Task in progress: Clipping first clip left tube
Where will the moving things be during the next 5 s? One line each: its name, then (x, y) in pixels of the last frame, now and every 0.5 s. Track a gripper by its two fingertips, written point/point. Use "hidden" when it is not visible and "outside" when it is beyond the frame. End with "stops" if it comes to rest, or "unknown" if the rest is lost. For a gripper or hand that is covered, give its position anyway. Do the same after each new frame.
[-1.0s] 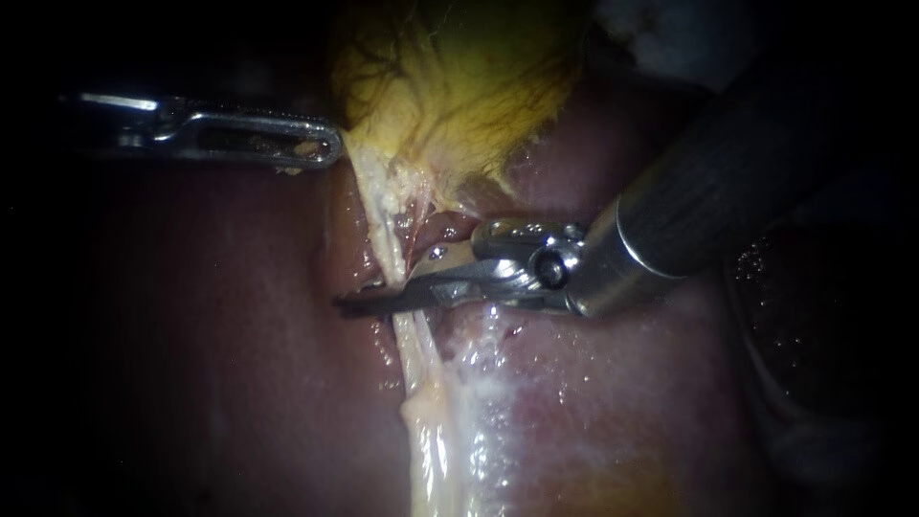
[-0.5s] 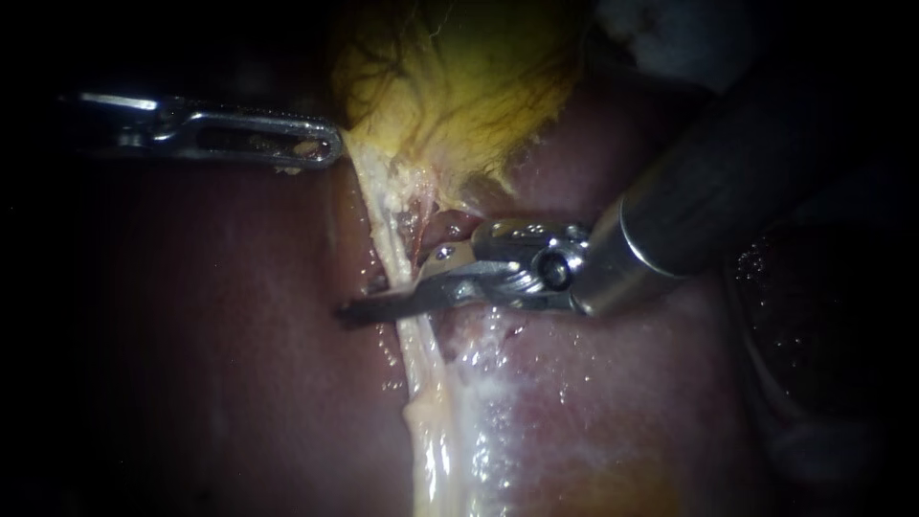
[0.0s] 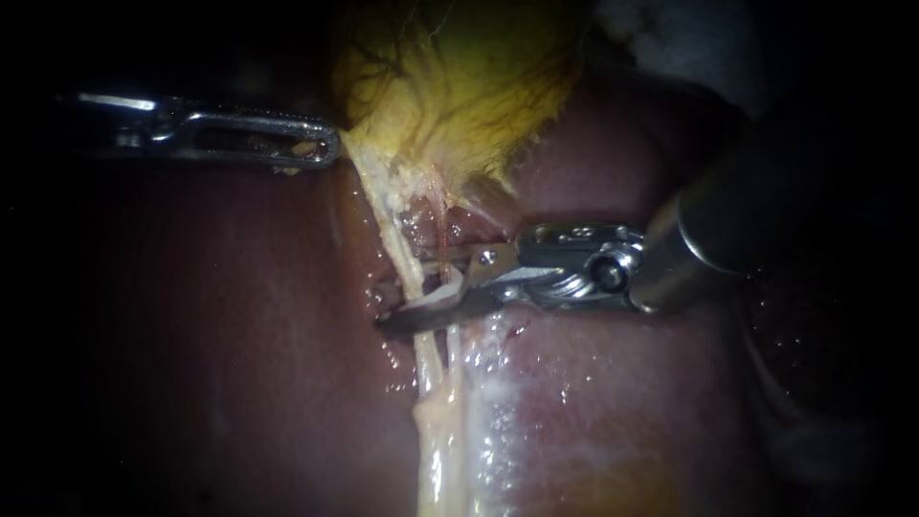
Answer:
white surgical clip: (428, 294) (461, 306) (496, 308) (493, 315) (470, 325) (464, 328) (459, 333) (441, 350) (424, 367) (412, 381) (405, 389)
thick pale duct: (414, 299) (405, 299) (403, 299) (402, 299) (402, 299) (402, 299) (402, 299) (402, 299) (398, 299) (391, 301) (386, 302)
right gripper: (376, 326)/(388, 277) (417, 351)/(419, 288) (460, 360)/(454, 291) (466, 372)/(449, 298) (445, 383)/(424, 308) (438, 383)/(420, 314) (432, 383)/(417, 319) (419, 406)/(397, 336) (403, 425)/(378, 358) (386, 435)/(365, 378) (376, 441)/(358, 391)

